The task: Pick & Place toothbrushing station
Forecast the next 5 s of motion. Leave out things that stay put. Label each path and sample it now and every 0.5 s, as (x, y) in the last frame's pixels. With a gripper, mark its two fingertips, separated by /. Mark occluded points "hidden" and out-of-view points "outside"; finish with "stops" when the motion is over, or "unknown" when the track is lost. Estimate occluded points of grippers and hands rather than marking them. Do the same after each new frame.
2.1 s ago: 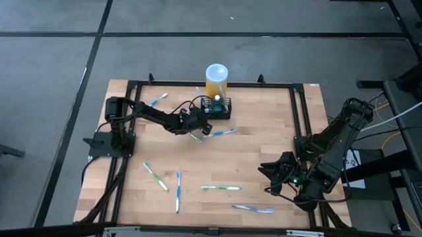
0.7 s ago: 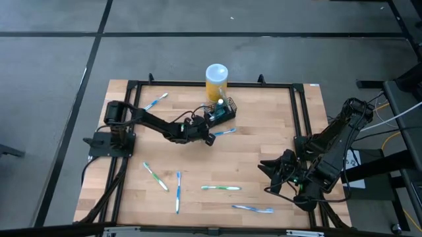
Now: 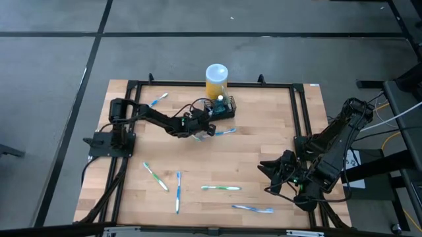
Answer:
green and white toothbrush: (190, 134) (190, 134) (190, 134) hidden hidden hidden hidden (208, 132) (216, 114) (226, 98) (233, 93)
robot's left gripper: (206, 118)/(208, 119) (204, 116)/(206, 117) (199, 121)/(201, 122) (198, 130)/(200, 132) (195, 140)/(195, 144) (199, 138)/(199, 143) (200, 139)/(200, 141) (205, 136)/(205, 136) (221, 110)/(221, 110) (226, 84)/(226, 84) (238, 83)/(238, 83)

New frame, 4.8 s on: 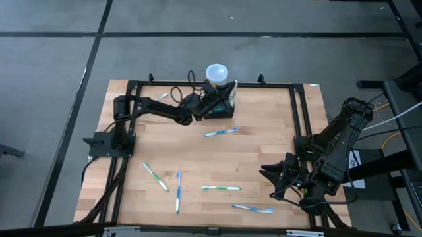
green and white toothbrush: (233, 94) (234, 92) (234, 92) (233, 96) (233, 99) (232, 104) stops
robot's left gripper: (235, 82)/(235, 82) (236, 82)/(236, 82) (236, 81)/(236, 81) (237, 83)/(237, 83) (236, 84)/(239, 87) (232, 87)/(236, 91) (185, 89)/(190, 93) (177, 103)/(181, 108) (165, 115)/(169, 120) (162, 119)/(166, 125) (158, 123)/(162, 128)
robot's right gripper: (260, 171)/(261, 167) (260, 171)/(261, 167) (260, 170)/(262, 166) (260, 170)/(262, 166) (260, 170)/(262, 167) (257, 173)/(260, 169) (250, 152)/(253, 151) (243, 130)/(246, 132) (238, 127)/(240, 130) (232, 136)/(236, 133) (240, 139)/(240, 133)

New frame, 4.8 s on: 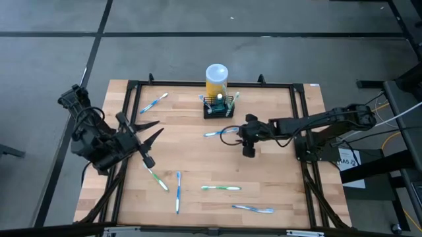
blue and white toothbrush: (221, 132) (221, 132) (222, 132) (225, 131) (228, 131) (224, 120) (218, 105) (216, 97) (213, 95) (210, 96) (209, 98)
robot's left gripper: (160, 121)/(163, 127) (158, 124)/(161, 129) (158, 124)/(161, 129) (156, 125)/(159, 131) (154, 128)/(157, 134) (154, 129)/(156, 133) stops
robot's right gripper: (236, 141)/(237, 134) (239, 134)/(239, 128) (238, 133)/(239, 127) (239, 136)/(239, 135) (241, 121)/(241, 121) (226, 111)/(226, 111) (222, 94)/(222, 94) (220, 81)/(220, 81) (217, 79)/(217, 79) (212, 81)/(212, 81) (212, 80)/(212, 80)

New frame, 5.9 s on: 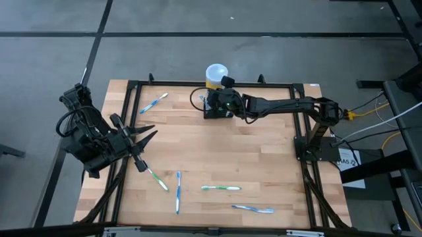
blue and white toothbrush: (154, 103) (154, 103) (154, 103) (154, 103) (154, 103) (154, 103) (154, 103) (154, 103) (154, 103) (164, 99) (174, 95)
robot's left gripper: (155, 126)/(157, 130) (155, 126)/(157, 130) (155, 127)/(157, 131) (157, 99)/(160, 102) (180, 105)/(182, 109) (165, 81)/(167, 83) (166, 91)/(169, 95) (164, 92)/(166, 97) (165, 93)/(167, 97) (166, 98)/(167, 99) (184, 82)/(185, 83)
robot's right gripper: (208, 90)/(209, 90) (208, 91)/(209, 89) (215, 97)/(217, 90) (228, 105)/(232, 97) (239, 140)/(240, 130) (249, 164)/(250, 154) (265, 172)/(266, 162) (265, 170)/(266, 161) (265, 169)/(266, 161) (266, 167)/(267, 159) (267, 165)/(267, 158)

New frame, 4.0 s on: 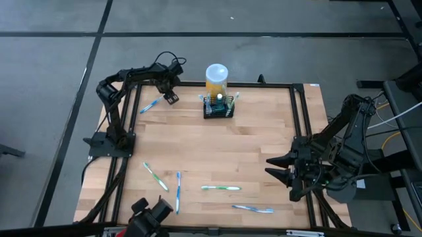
blue and white toothbrush: (154, 103) (164, 99) (174, 95) (201, 84) (205, 90) (206, 95) (206, 100) stops
robot's left gripper: (165, 93)/(167, 97) (166, 98)/(167, 99) (184, 82)/(185, 83) (200, 70)/(201, 71) (204, 78)/(205, 79) (207, 81)/(208, 82) (204, 78)/(209, 83) (175, 131)/(179, 134) (174, 171)/(179, 173) (175, 174)/(181, 175) (177, 176)/(183, 177)
robot's right gripper: (265, 169)/(266, 161) (266, 167)/(267, 159) (267, 165)/(267, 158) (276, 164)/(277, 157) (280, 164)/(281, 157) (280, 164)/(281, 157) (282, 166)/(283, 159) (282, 168)/(283, 161) (282, 169)/(283, 161) (283, 173)/(283, 166) (286, 174)/(286, 167)

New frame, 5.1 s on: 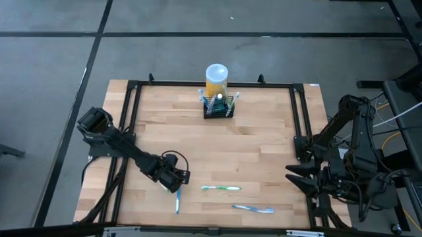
blue and white toothbrush: (178, 192) (187, 180) (193, 147) (198, 110) (204, 93) (207, 97) (207, 98) (207, 100) stops
robot's left gripper: (177, 176)/(183, 177) (186, 168)/(186, 168) (194, 139)/(194, 139) (196, 94)/(196, 94) (204, 84)/(204, 84) (207, 89)/(207, 89) (206, 88)/(206, 88) (207, 91)/(207, 91) (208, 97)/(208, 97) (208, 98)/(210, 100) (196, 91)/(200, 94)
robot's right gripper: (286, 175)/(286, 167) (288, 173)/(288, 166) (288, 170)/(289, 163) (286, 167)/(287, 160) (286, 167)/(287, 159) (287, 166)/(288, 159) (287, 166)/(288, 159) (287, 166)/(288, 159) (287, 166)/(288, 159) (287, 166)/(288, 159) (276, 171)/(276, 163)

